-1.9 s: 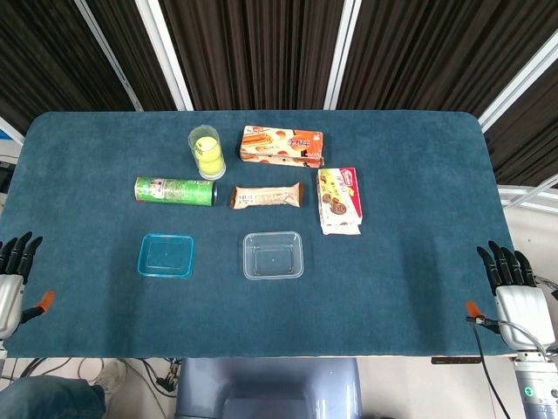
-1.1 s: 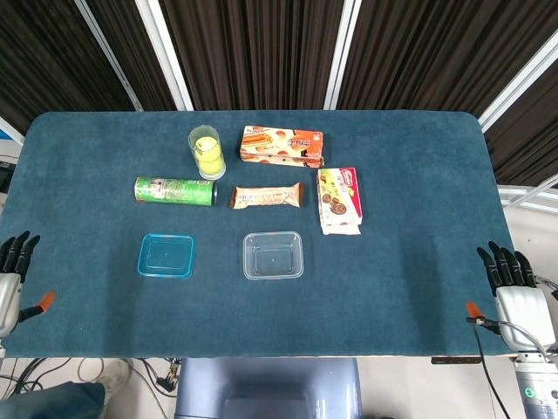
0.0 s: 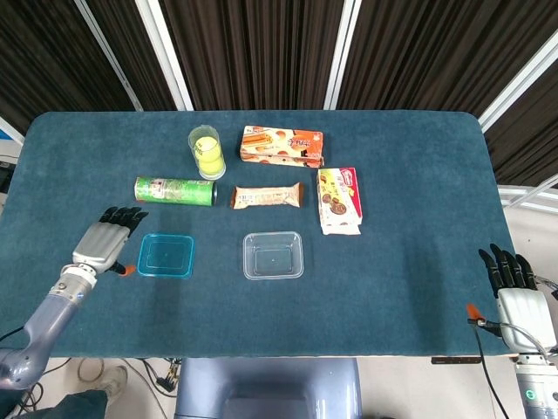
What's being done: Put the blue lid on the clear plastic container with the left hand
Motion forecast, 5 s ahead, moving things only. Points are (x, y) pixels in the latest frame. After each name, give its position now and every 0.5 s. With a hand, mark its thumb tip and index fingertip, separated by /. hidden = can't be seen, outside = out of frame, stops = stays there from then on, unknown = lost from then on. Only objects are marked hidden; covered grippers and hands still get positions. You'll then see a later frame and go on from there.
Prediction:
left robot hand: (134, 267)/(147, 213) (148, 268)/(165, 216) (154, 274)/(173, 222) (156, 278)/(177, 227) (157, 279)/(178, 229) (160, 279)/(180, 229) (163, 278)/(181, 229) (163, 278)/(181, 229) (163, 278)/(182, 229) (163, 278)/(183, 231) (160, 277)/(178, 229)

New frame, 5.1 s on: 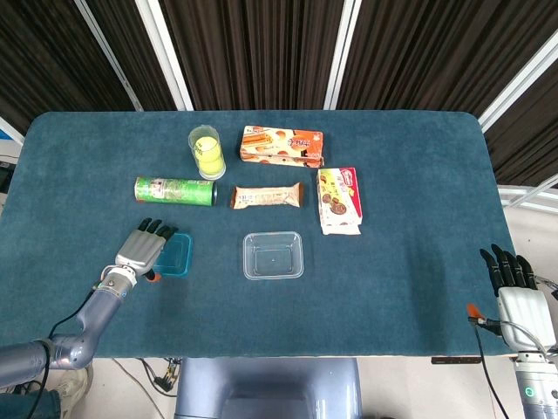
blue plastic lid: (164, 254) (164, 251) (176, 246) (198, 243) (229, 241) (249, 241) (260, 243) (265, 246) (269, 247) (274, 252) (274, 253)
left robot hand: (160, 277)/(177, 229) (159, 273)/(176, 225) (170, 270)/(188, 221) (189, 266)/(210, 216) (223, 266)/(240, 215) (246, 267)/(260, 216) (258, 269)/(269, 217) (263, 271)/(274, 221) (267, 272)/(278, 223) (272, 277)/(282, 227) (273, 278)/(282, 227)

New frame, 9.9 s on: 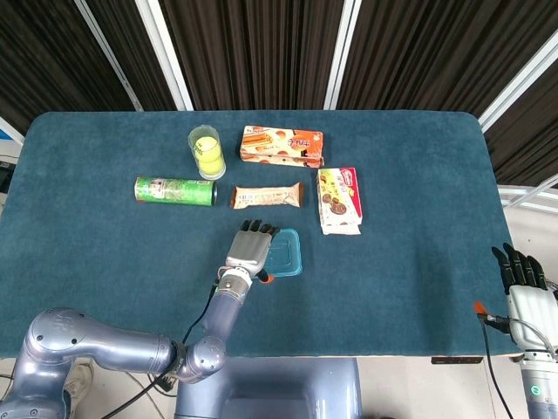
left robot hand: (273, 277)/(279, 230) (269, 271)/(279, 228) (270, 272)/(280, 228) (271, 264)/(283, 226) (272, 240)/(281, 223) (272, 230)/(276, 227) (272, 227)/(274, 225) (278, 230)/(280, 229) (286, 231)/(289, 230) (289, 234)/(292, 233) (291, 233)/(293, 232)

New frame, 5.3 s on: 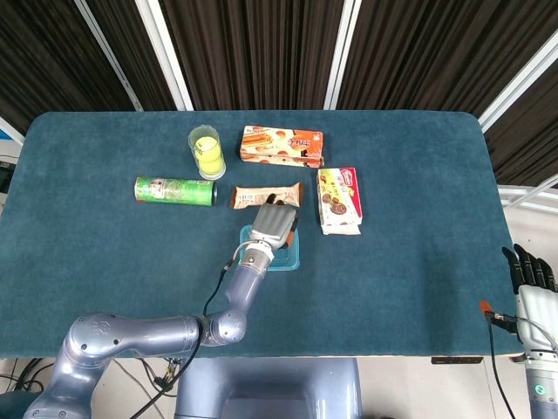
left robot hand: (291, 233)/(293, 231) (289, 233)/(291, 232) (289, 234)/(291, 233) (290, 235)/(291, 233) (292, 241)/(295, 238) (295, 254)/(299, 250) (293, 265)/(298, 259) stops

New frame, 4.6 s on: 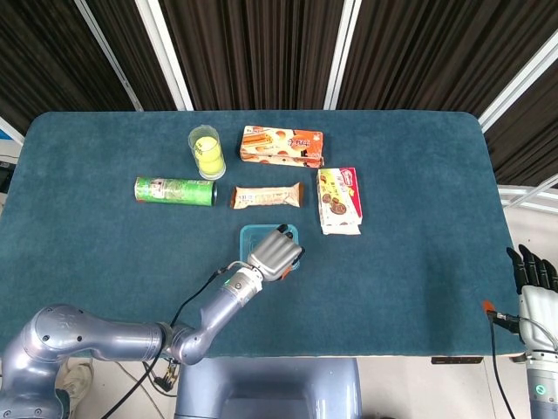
left robot hand: (290, 268)/(295, 263) (294, 267)/(297, 262) (292, 269)/(296, 264) (290, 270)/(295, 264) (289, 271)/(294, 265) (289, 272)/(295, 266) (291, 274)/(296, 268) (291, 274)/(296, 269) (290, 273)/(295, 267) (287, 268)/(293, 262) (256, 246)/(269, 224)

